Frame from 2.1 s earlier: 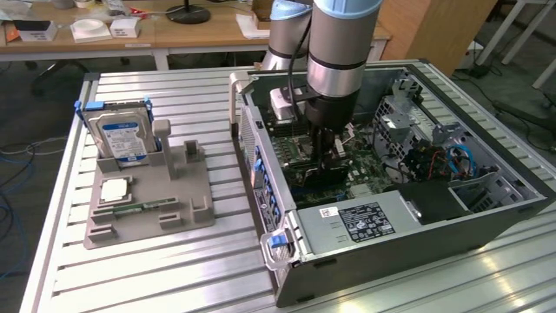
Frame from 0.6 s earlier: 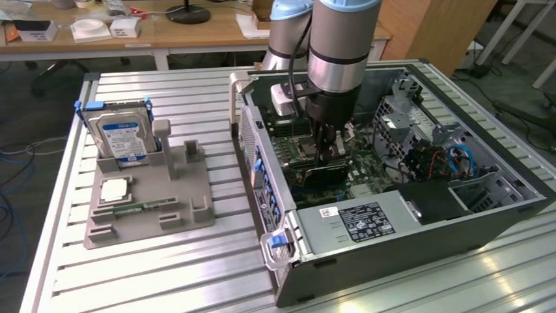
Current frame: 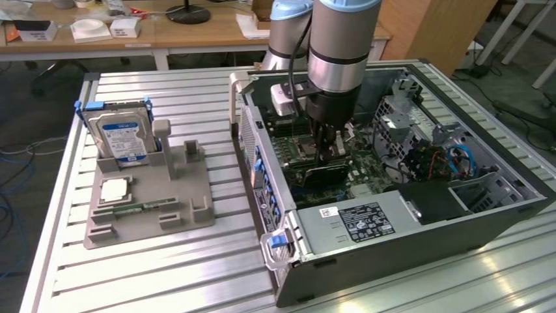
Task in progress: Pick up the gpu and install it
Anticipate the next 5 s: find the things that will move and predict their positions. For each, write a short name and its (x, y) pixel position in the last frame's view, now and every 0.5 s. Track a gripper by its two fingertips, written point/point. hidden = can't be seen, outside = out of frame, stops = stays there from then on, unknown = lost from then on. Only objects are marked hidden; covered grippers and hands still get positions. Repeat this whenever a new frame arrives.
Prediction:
gripper: (321, 164)/(321, 164) (321, 164)/(321, 164) (318, 165)/(318, 165) (314, 166)/(314, 166) (307, 167)/(307, 167) (299, 169)/(299, 169) (294, 169)/(294, 169) (292, 167)/(292, 167) (289, 165)/(289, 165) (285, 164)/(285, 164) (283, 162)/(283, 162)

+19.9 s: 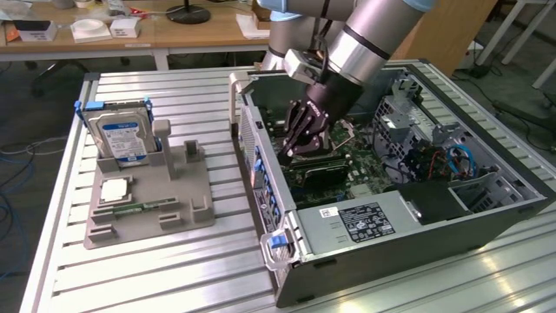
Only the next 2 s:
gripper: (282, 164)/(282, 164) (286, 166)/(286, 166) (291, 167)/(291, 167) (297, 168)/(297, 168) (303, 169)/(303, 169)

